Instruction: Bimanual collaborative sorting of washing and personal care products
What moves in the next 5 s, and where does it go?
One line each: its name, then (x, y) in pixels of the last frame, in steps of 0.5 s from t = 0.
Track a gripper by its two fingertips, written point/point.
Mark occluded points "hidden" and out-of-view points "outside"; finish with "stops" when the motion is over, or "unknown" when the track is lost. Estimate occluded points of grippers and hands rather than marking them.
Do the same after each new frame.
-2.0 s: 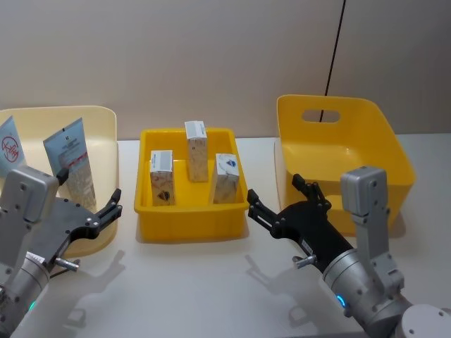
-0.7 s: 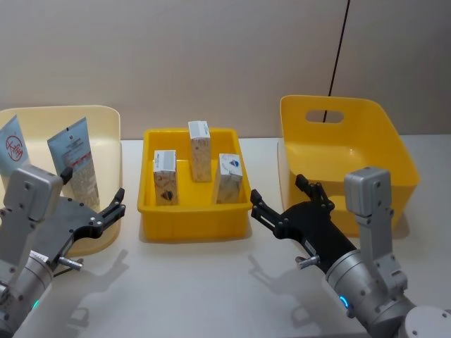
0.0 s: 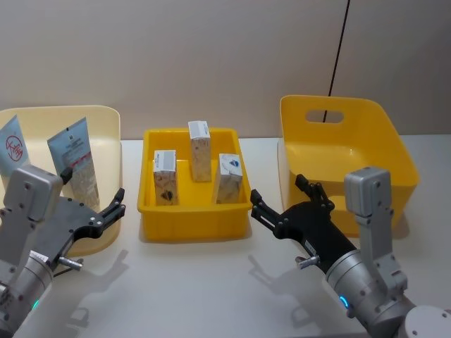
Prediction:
light blue cleanser tube: (73, 165) (73, 165) (73, 165) (73, 165) (73, 165) (73, 165) (72, 164) (70, 163) (72, 162) (74, 155) (76, 138)
left gripper: (68, 170)/(121, 191) (66, 170)/(118, 190) (51, 168)/(102, 186) (38, 167)/(88, 183) (37, 167)/(86, 180) (45, 163)/(91, 173) (51, 157)/(96, 165) (57, 153)/(94, 158) (68, 151)/(86, 155) (74, 142)/(85, 146) (77, 123)/(88, 127)

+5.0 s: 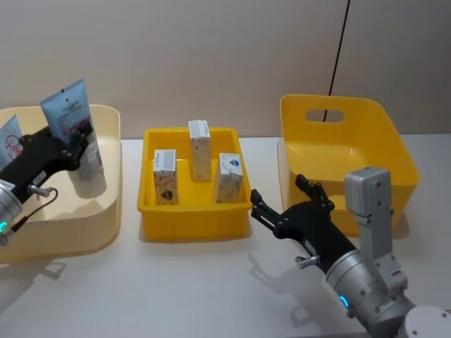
light blue cleanser tube: (76, 138) (88, 125) (130, 131) (167, 145) (182, 152) (186, 154) stops
left gripper: (77, 123)/(88, 127) (90, 111)/(101, 115) (133, 117)/(144, 123) (171, 132)/(182, 138) (187, 138)/(197, 144) (191, 140)/(201, 147) (190, 141)/(200, 147) (190, 141)/(200, 147) (190, 141)/(200, 147) (190, 141)/(200, 147) (188, 135)/(205, 150)
right gripper: (254, 192)/(300, 178) (254, 192)/(300, 178) (254, 192)/(300, 178) (254, 192)/(300, 178) (249, 196)/(293, 178) (238, 202)/(278, 177) (212, 210)/(247, 178) (184, 212)/(218, 177) (168, 206)/(205, 173) (156, 201)/(196, 170) (155, 199)/(191, 171)

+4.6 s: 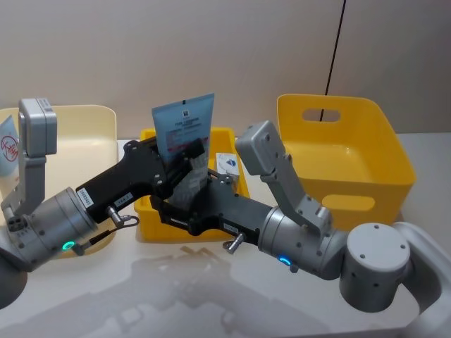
light blue cleanser tube: (185, 154) (187, 154) (189, 155) (214, 149) (255, 140) (310, 117) (358, 96) (369, 101) (360, 114) (341, 161) (331, 189)
left gripper: (190, 141)/(200, 147) (187, 134)/(206, 151) (185, 127)/(212, 155) (183, 124)/(214, 157) (183, 124)/(214, 157) (183, 124)/(214, 157) (183, 124)/(214, 157) (183, 124)/(214, 157) (180, 124)/(213, 158) stops
right gripper: (154, 200)/(194, 169) (155, 199)/(191, 172) (157, 198)/(187, 175) (182, 186)/(210, 168) (222, 168)/(251, 155) (274, 140)/(307, 131) (323, 115)/(356, 109) (337, 121)/(366, 117) (333, 135)/(359, 130) (323, 142)/(363, 135) (318, 144)/(366, 136)

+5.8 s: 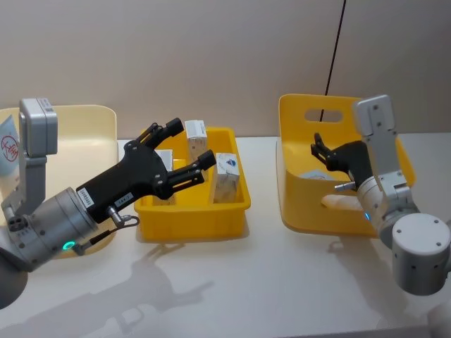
left gripper: (178, 125)/(211, 158) (178, 125)/(211, 158) (171, 131)/(206, 162) (150, 144)/(189, 171) (125, 156)/(169, 181) (98, 165)/(146, 187) (74, 170)/(126, 190) (68, 170)/(121, 191) stops
right gripper: (317, 136)/(366, 127) (313, 112)/(364, 100) (303, 120)/(353, 106) (277, 157)/(324, 143) (254, 189)/(300, 174) (253, 192)/(299, 178) (245, 193)/(290, 176) (233, 187)/(277, 170) (221, 181)/(265, 168) (209, 177)/(253, 166) (202, 174)/(245, 165)

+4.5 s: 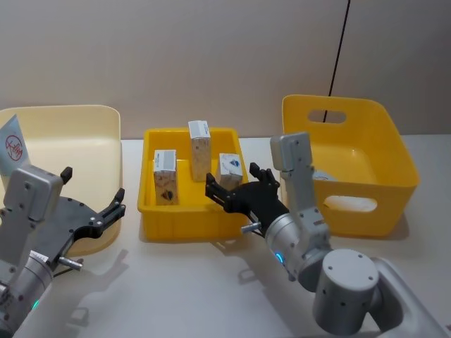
small white carton with blue logo: (227, 179) (227, 179) (227, 179) (223, 180) (223, 176) (228, 144) (259, 94) (297, 101) (335, 107) (336, 129) (323, 154)
right gripper: (209, 177)/(253, 166) (202, 174)/(245, 165) (202, 173)/(242, 165) (212, 170)/(233, 165) (214, 163)/(236, 158) (221, 131)/(243, 125) (252, 79)/(278, 75) (290, 84)/(316, 82) (329, 90)/(354, 89) (327, 111)/(353, 111) (314, 137)/(338, 137)

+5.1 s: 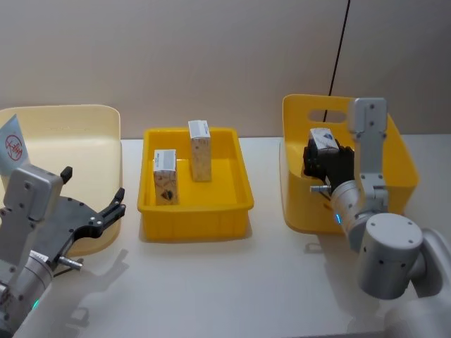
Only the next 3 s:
small white carton with blue logo: (321, 159) (310, 168) (302, 174) (300, 175) (297, 175) stops
right gripper: (311, 142)/(335, 142) (301, 148)/(339, 148) (293, 144)/(340, 144) (290, 129)/(336, 128) (285, 106)/(332, 105) (279, 98)/(326, 96) (276, 107)/(323, 104)

